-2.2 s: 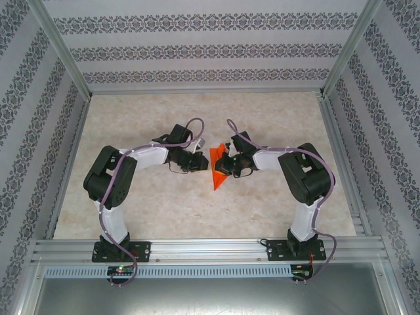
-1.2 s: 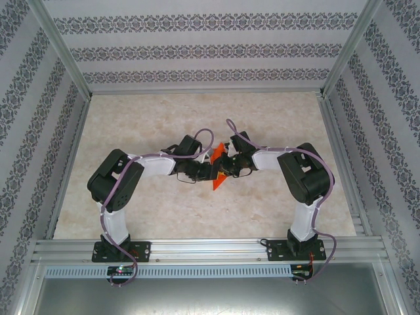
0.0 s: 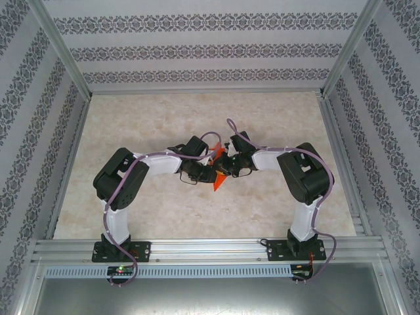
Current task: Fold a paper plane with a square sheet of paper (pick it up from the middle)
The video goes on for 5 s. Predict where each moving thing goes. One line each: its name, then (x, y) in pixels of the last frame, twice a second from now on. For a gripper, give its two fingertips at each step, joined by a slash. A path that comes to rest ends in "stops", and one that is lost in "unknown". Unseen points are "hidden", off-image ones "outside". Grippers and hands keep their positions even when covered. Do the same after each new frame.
robot's left gripper: (212, 181)/(215, 181) (211, 178)/(215, 178) (206, 154)/(210, 154) (214, 155)/(218, 155) (214, 162)/(216, 162) (213, 163)/(215, 163) (214, 163)/(216, 163) (214, 161)/(217, 161) (215, 160)/(218, 160) (216, 155)/(220, 155) (207, 148)/(212, 148)
robot's right gripper: (212, 169)/(214, 170) (213, 170)/(214, 171) (212, 170)/(214, 171) (210, 169)/(215, 172) (211, 171)/(216, 173) (211, 170)/(216, 172) (215, 169)/(219, 171) (222, 165)/(227, 166) (220, 164)/(225, 165) stops

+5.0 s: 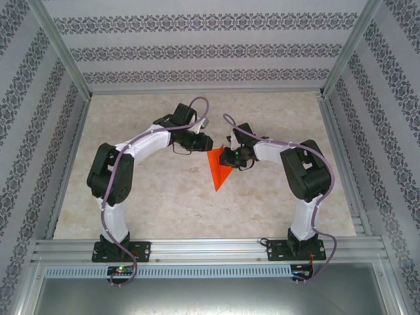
orange folded paper: (219, 165) (220, 165) (220, 165) (220, 165) (220, 165) (221, 165) (223, 164) (224, 163) stops
robot's left gripper: (207, 148)/(212, 149) (213, 173)/(219, 173) (215, 178)/(221, 178) (215, 177)/(218, 178) (215, 176)/(216, 176) (215, 177)/(216, 177) (217, 176)/(218, 176) (217, 175)/(218, 175) (218, 173)/(220, 173) (217, 174)/(221, 174) (215, 170)/(220, 170)
robot's right gripper: (221, 164)/(223, 164) (220, 164)/(223, 164) (220, 164)/(222, 164) (220, 164)/(222, 164) (220, 164)/(222, 164) (221, 163)/(225, 164) (225, 155)/(230, 156) (222, 150)/(227, 151) (223, 150)/(226, 151) stops

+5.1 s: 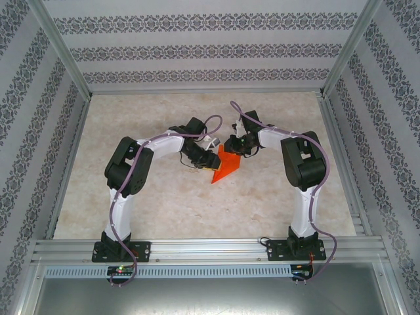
robot's right gripper: (226, 151)/(228, 152) (226, 151)/(228, 152) (226, 151)/(229, 152) (226, 151)/(229, 152) (226, 150)/(229, 151) (225, 146)/(228, 147) (220, 152)/(220, 153) (221, 158)/(222, 159) (225, 161)/(225, 161) stops

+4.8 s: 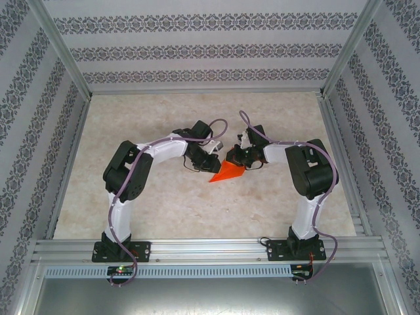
robot's left gripper: (217, 172)/(219, 173) (217, 176)/(218, 176) (217, 177)/(218, 177) (217, 178)/(217, 178) (217, 177)/(217, 178) (217, 178)/(218, 178) (215, 181)/(215, 182) (210, 187)/(210, 187) (217, 175)/(218, 175) (218, 178)/(219, 179) (219, 178)/(219, 178)
robot's right gripper: (227, 160)/(227, 160) (227, 160)/(227, 160) (227, 160)/(228, 160) (228, 160)/(228, 160) (220, 166)/(220, 166) stops

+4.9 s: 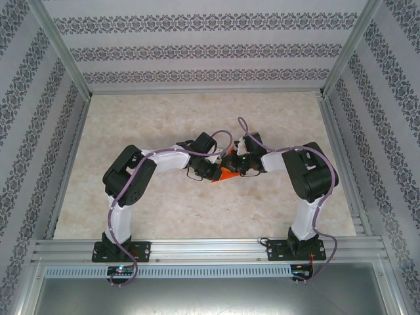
robot's left gripper: (219, 178)/(219, 178) (219, 177)/(219, 177) (219, 177)/(219, 178) (219, 178)/(220, 178) (219, 178)/(220, 178) (219, 177)/(220, 178) (217, 178)/(220, 179) (220, 164)/(226, 166) (221, 171)/(224, 172) (223, 171)/(223, 171) (225, 161)/(225, 161)
robot's right gripper: (221, 166)/(221, 166) (226, 161)/(227, 161) (232, 155)/(233, 156) (241, 148)/(242, 149) (249, 144)/(250, 144) (239, 150)/(241, 152) (237, 158)/(242, 161) (236, 156)/(241, 160) (239, 155)/(245, 160) (240, 156)/(246, 162) (243, 152)/(249, 158)

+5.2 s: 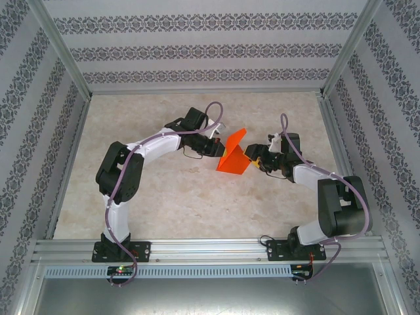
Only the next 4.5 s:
orange folded paper: (234, 154) (231, 144) (229, 134) (228, 131) (229, 130) (229, 131) (228, 129) (229, 124) stops
robot's left gripper: (225, 155)/(225, 155) (222, 148)/(222, 148) (222, 138)/(222, 138) (222, 137)/(222, 137) (221, 138)/(222, 137) (217, 140)/(224, 138) (215, 142)/(224, 139) (220, 140)/(224, 136) (223, 136)/(224, 135) (223, 136)/(224, 136)
robot's right gripper: (244, 152)/(249, 159) (242, 149)/(248, 159) (231, 146)/(234, 158) (226, 141)/(226, 149) (226, 143)/(226, 144) (226, 142)/(226, 142) (226, 141)/(226, 141) (226, 136)/(226, 136) stops

